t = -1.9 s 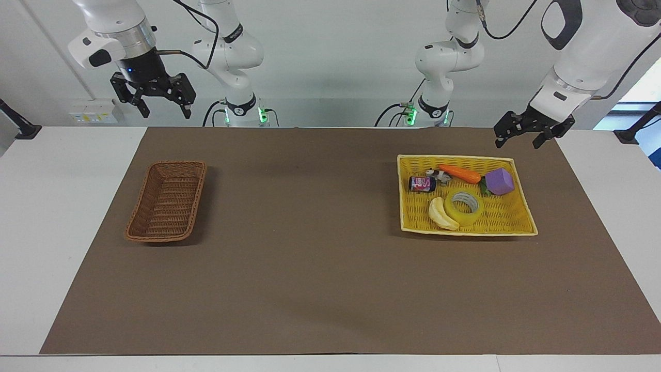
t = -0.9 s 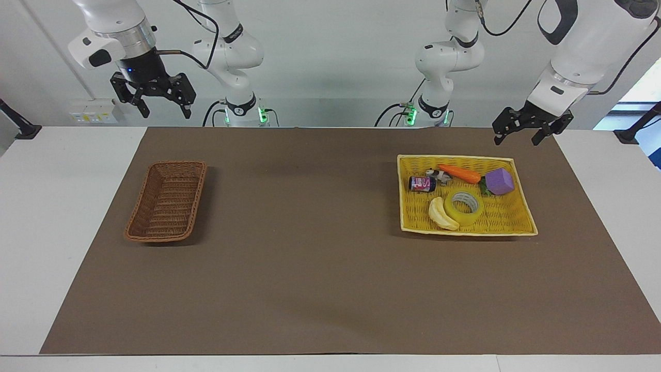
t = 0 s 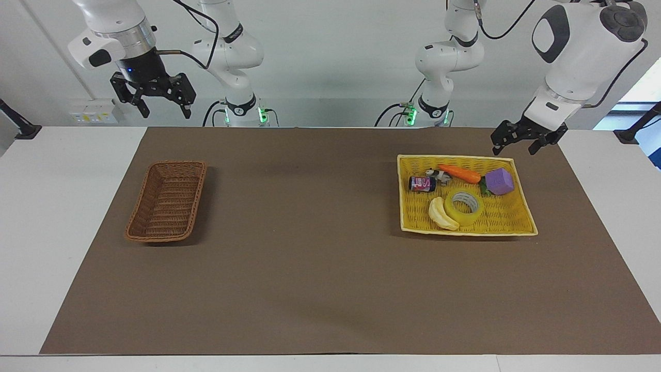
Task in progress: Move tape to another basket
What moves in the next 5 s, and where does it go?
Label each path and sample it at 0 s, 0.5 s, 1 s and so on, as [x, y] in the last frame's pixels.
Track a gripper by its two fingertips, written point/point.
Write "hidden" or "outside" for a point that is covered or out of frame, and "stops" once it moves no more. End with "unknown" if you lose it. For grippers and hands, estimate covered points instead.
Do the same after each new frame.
yellow tape roll: [464, 207] [464, 207] [464, 207] [464, 207] [464, 207] [465, 207] [475, 199] [485, 191] [457, 188] [400, 177] [355, 153]
robot's left gripper: [497, 153]/[530, 152] [495, 158]/[528, 157] [491, 177]/[521, 176] [477, 199]/[503, 197] [469, 206]/[494, 204] [476, 207]/[482, 206] [486, 200]/[492, 200] [500, 189]/[507, 188] [469, 187]/[476, 186] [411, 176]/[418, 175] [367, 153]/[374, 151]
robot's right gripper: [148, 115]/[187, 116] [148, 115]/[187, 116] [148, 115]/[187, 116] [148, 115]/[187, 116] [148, 115]/[187, 116] [148, 115]/[187, 116] [148, 115]/[187, 116] [148, 115]/[187, 116] [141, 114]/[179, 116] [152, 125]/[190, 125] [217, 159]/[248, 157]

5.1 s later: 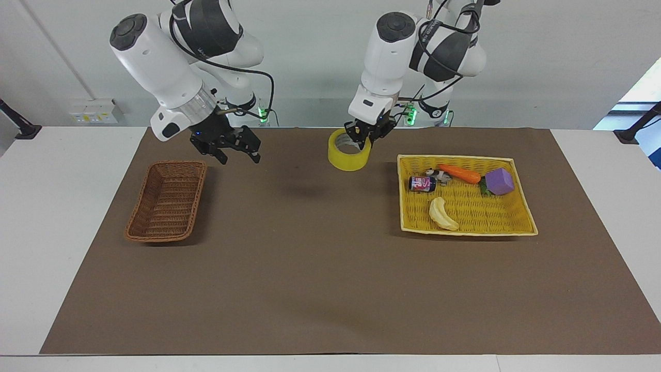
yellow tape roll: [349, 150] [314, 152] [292, 152] [279, 150] [273, 150] [266, 150] [266, 151] [262, 155] [240, 162] [182, 184] [160, 198]
robot's left gripper: [362, 149]/[369, 148] [327, 152]/[333, 152] [303, 155]/[310, 156] [293, 156]/[300, 158] [284, 152]/[291, 154] [278, 154]/[284, 155] [278, 154]/[284, 155] [268, 138]/[293, 145] [316, 138]/[345, 142] [381, 167]/[409, 164] [449, 180]/[480, 180]
robot's right gripper: [225, 161]/[255, 160] [259, 162]/[282, 163] [256, 162]/[279, 161] [248, 154]/[269, 149] [247, 152]/[269, 144] [250, 151]/[265, 146] [250, 151]/[264, 146] [248, 154]/[260, 150] [230, 159]/[243, 157] [165, 178]/[179, 179] [144, 193]/[158, 194]

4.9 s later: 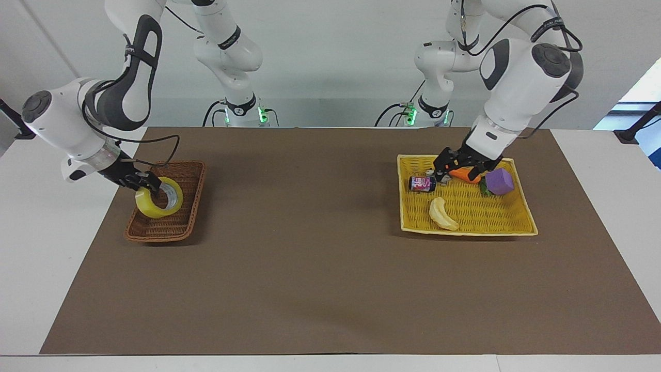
robot's left gripper: [439, 180]/[470, 179] [482, 171]/[516, 173] [496, 142]/[532, 145] [503, 140]/[540, 142] [507, 131]/[544, 133] [506, 131]/[543, 133] [503, 125]/[540, 127] stops
robot's right gripper: [143, 192]/[158, 193] [151, 195]/[163, 196] [159, 193]/[170, 195] [145, 192]/[167, 195] [123, 186]/[152, 188] [141, 150]/[176, 154] [138, 114]/[174, 120] [147, 114]/[182, 119] [148, 113]/[185, 115] stops

